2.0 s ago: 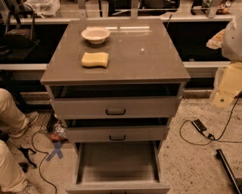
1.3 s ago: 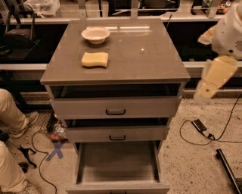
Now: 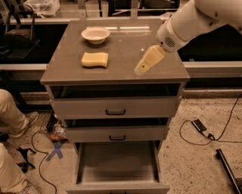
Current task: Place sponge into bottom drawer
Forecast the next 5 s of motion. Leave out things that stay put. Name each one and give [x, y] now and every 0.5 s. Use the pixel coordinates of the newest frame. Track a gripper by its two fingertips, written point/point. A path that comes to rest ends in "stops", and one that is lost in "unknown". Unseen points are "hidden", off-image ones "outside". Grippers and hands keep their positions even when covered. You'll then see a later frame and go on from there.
yellow sponge: [95, 60] [95, 60] [95, 60] [95, 60] [95, 60] [95, 60] [89, 61] [96, 61] [114, 60] [139, 68] [152, 74]
robot gripper: [138, 74]/[137, 69] [122, 75]/[122, 70] [107, 76]/[106, 72] [100, 74]/[100, 70] [94, 72]/[95, 67] [89, 71]/[91, 64] [91, 69]/[93, 62] [99, 67]/[101, 61] [117, 67]/[118, 61] [142, 75]/[143, 69] [155, 82]/[156, 75]

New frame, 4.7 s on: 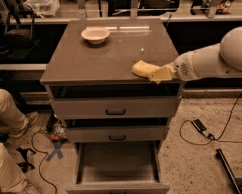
yellow sponge: [147, 70] [155, 76] [163, 82] [163, 100] [158, 115] [154, 124] [154, 132] [150, 141] [138, 148] [136, 153] [131, 160]
robot gripper: [150, 78]/[151, 72] [158, 84]/[159, 77] [166, 89]/[167, 82] [165, 107]/[166, 100] [160, 121]/[161, 116] [156, 130]/[157, 124] [155, 139]/[157, 133] [152, 149]/[153, 143] [140, 154]/[141, 149] [138, 159]/[139, 154] [133, 166]/[134, 161]

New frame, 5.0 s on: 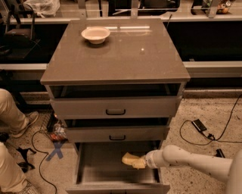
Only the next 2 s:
yellow sponge: [131, 160] [125, 165] [121, 166] [121, 166] [124, 168]
robot gripper: [133, 166]/[134, 161] [126, 170]/[128, 166] [123, 171]/[124, 167] [121, 171]/[122, 167] [119, 174]/[121, 167]

